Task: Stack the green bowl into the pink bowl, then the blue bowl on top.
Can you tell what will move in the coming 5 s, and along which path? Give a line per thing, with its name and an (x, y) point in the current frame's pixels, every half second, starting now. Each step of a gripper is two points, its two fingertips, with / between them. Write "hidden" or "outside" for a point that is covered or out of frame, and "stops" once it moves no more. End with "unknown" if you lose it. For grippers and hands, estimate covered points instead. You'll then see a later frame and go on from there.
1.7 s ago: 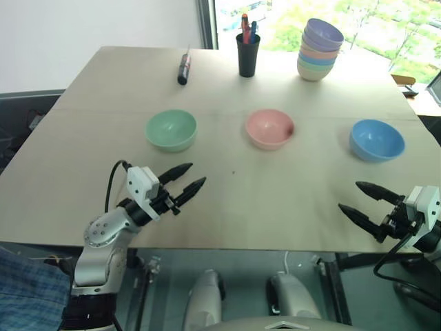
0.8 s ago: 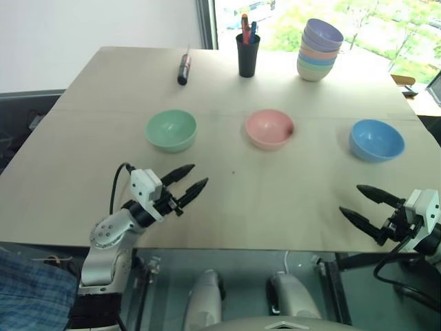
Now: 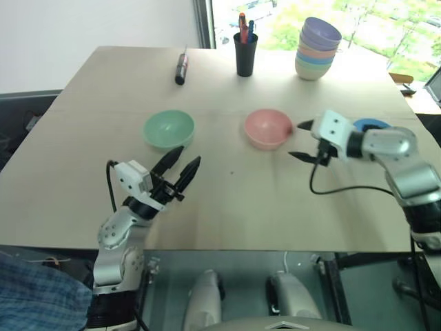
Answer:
pink bowl: (269, 129) (270, 127) (269, 130) (268, 148) (267, 161) stops
left gripper: (184, 146)/(201, 156) (179, 155)/(197, 164) (179, 160)/(198, 170) (186, 155)/(204, 166) (193, 149)/(210, 162) (194, 141)/(209, 153) (181, 130)/(197, 140) (182, 127)/(199, 139) (182, 124)/(201, 137) (182, 126)/(200, 138) (180, 130)/(193, 140)
right gripper: (296, 126)/(288, 152) (281, 132)/(276, 148) (271, 140)/(269, 148) (270, 158)/(268, 168) (270, 165)/(266, 185) (292, 147)/(283, 181) (326, 131)/(313, 168) (328, 130)/(313, 167) (330, 129)/(314, 167) stops

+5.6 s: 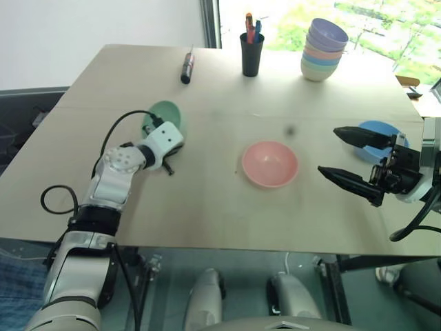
green bowl: (164, 123) (204, 133) (241, 149) (271, 161) stops
blue bowl: (377, 141) (377, 141) (377, 141) (377, 141) (377, 141) (378, 140) (372, 135) (335, 116) (294, 145) (270, 161) (271, 159)
left gripper: (178, 134)/(184, 143) (216, 138)/(217, 155) (254, 143)/(248, 170) (278, 136)/(272, 171) (256, 100)/(265, 128) (249, 92)/(260, 117) (238, 100)/(250, 124) (206, 129)/(220, 150) (192, 131)/(206, 153) (187, 133)/(200, 155) (193, 138)/(207, 159)
right gripper: (333, 130)/(318, 168) (331, 131)/(315, 168) (329, 133)/(313, 169) (335, 132)/(317, 165) (363, 132)/(341, 155) (367, 140)/(353, 157) (361, 142)/(352, 152) (329, 128)/(318, 141) (285, 148)/(280, 169) (276, 152)/(272, 176) (321, 148)/(311, 170)

